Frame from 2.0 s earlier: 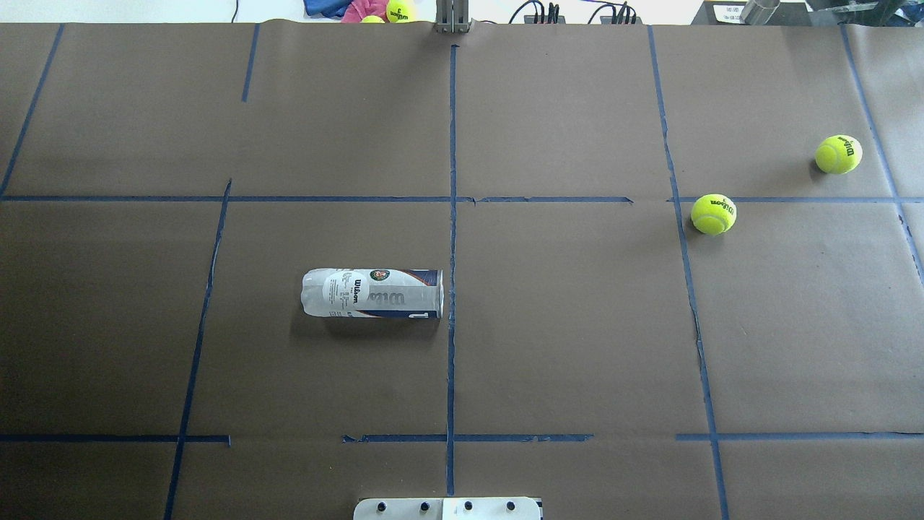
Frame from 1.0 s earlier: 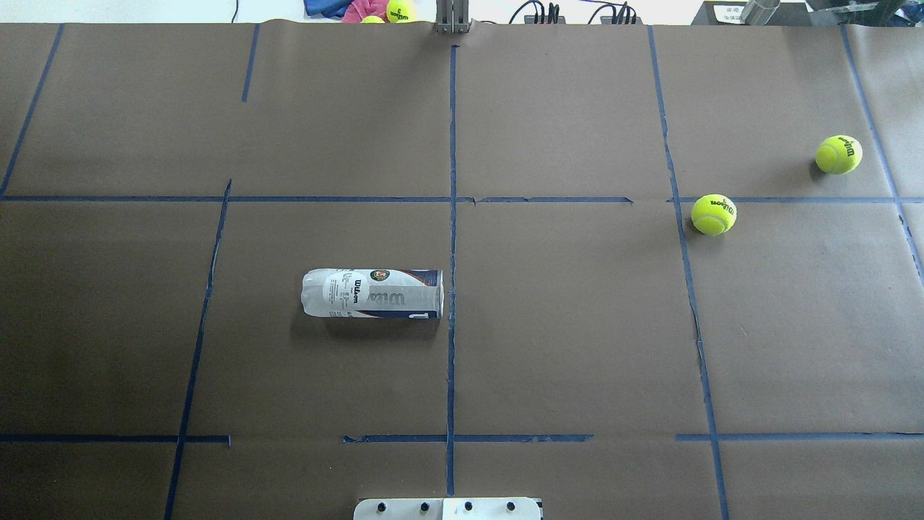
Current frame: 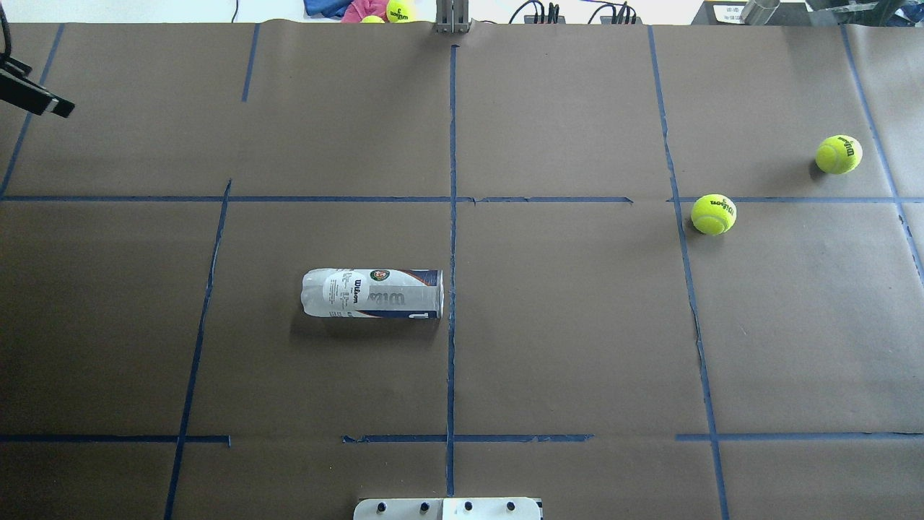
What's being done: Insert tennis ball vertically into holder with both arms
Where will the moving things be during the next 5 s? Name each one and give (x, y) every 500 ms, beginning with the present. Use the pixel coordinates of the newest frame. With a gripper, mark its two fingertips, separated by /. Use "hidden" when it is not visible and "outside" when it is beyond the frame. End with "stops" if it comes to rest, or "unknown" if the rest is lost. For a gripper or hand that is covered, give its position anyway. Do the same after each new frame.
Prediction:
tennis ball can: (372, 293) (372, 293) (372, 293) (372, 293) (372, 293) (372, 293) (372, 293) (372, 293) (372, 293) (377, 288) (388, 268)
robot's left gripper: (33, 60)/(71, 96) (223, 86)/(249, 132) (345, 145)/(368, 198) (413, 195)/(428, 254) (425, 229)/(428, 289) (422, 258)/(423, 316) (421, 267)/(420, 322) (419, 272)/(419, 326) (420, 275)/(420, 325) (423, 277)/(424, 321) (436, 242)/(438, 287)

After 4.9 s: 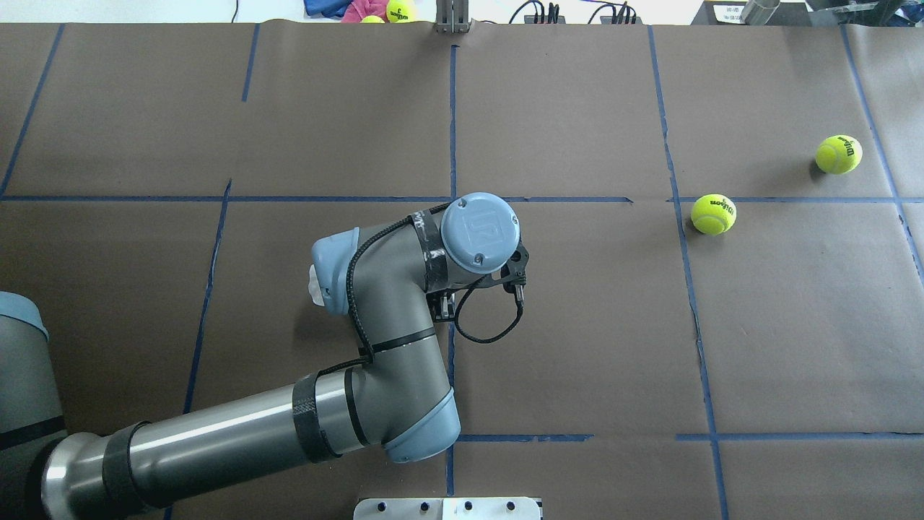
tennis ball can: (381, 283) (414, 213) (448, 190) (452, 196) (452, 219) (450, 234) stops
robot's left gripper: (432, 257)/(434, 301) (459, 187)/(467, 237) (488, 151)/(505, 201) (475, 162)/(492, 212) (468, 193)/(485, 239) (458, 204)/(475, 250) stops
robot's right gripper: outside outside outside outside outside outside outside (880, 153)/outside (773, 152)/(819, 135) (700, 188)/(745, 173) (689, 210)/(732, 194)

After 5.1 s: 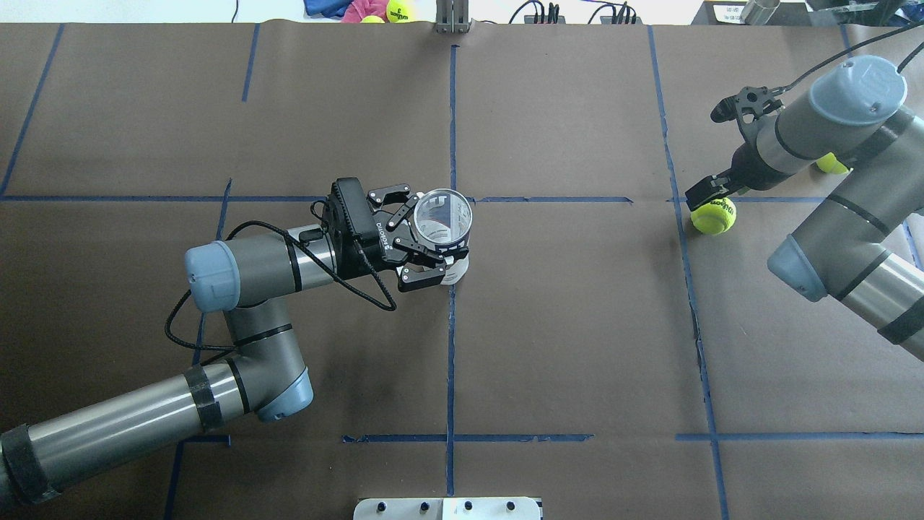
yellow tennis ball: (713, 214) (713, 214) (680, 188) (647, 163) (549, 169) (482, 191) (446, 200) (445, 225) (446, 249) hidden hidden
robot's right gripper: (689, 212)/(732, 197) (687, 223)/(724, 209) (674, 198)/(706, 188) (620, 169)/(660, 163) (508, 173)/(556, 175) (434, 193)/(485, 195) (418, 201)/(468, 203) (408, 206)/(478, 207) (413, 204)/(483, 204) (519, 150)/(585, 140) (691, 104)/(747, 81)

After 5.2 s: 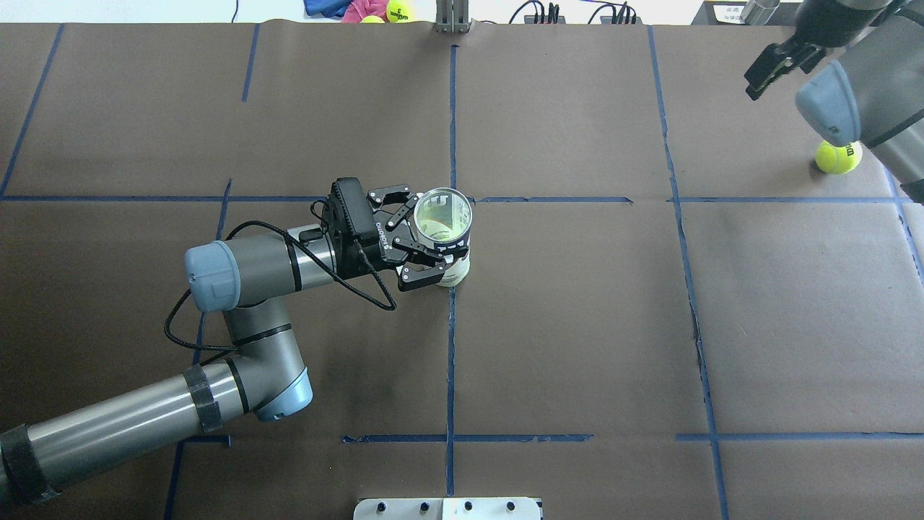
yellow tennis ball: (837, 155) (837, 155) (837, 155) (829, 142) (821, 130) (813, 118) (728, 124) (638, 131) (540, 175) (461, 201) (447, 212)
robot's right gripper: (748, 98)/(797, 73) (810, 121)/(849, 95) (827, 149)/(864, 122) (826, 167)/(862, 141) (822, 170)/(854, 147) (800, 137)/(827, 118) (736, 109)/(770, 97) (607, 138)/(652, 136) (481, 190)/(531, 192) (423, 208)/(474, 209) (410, 208)/(475, 210)

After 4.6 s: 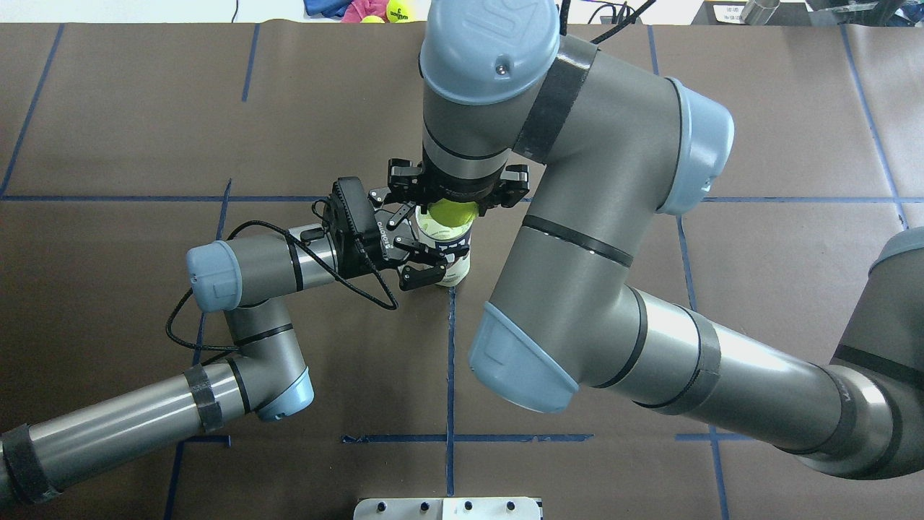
yellow tennis ball: (452, 204) (447, 213) (445, 227) (445, 235) stops
robot's left gripper: (455, 205)/(474, 252) (455, 205)/(474, 252) (455, 205)/(474, 252) (450, 190)/(473, 240) (452, 162)/(478, 218) (425, 95)/(458, 146) (343, 20)/(380, 64) outside/(275, 16) outside/(152, 19) outside/(0, 59) outside
robot's right gripper: (422, 208)/(472, 210) (409, 208)/(476, 209) (409, 208)/(480, 209) (482, 176)/(550, 170) (603, 137)/(666, 120) (734, 117)/(789, 95) (884, 124)/outside outside outside outside outside

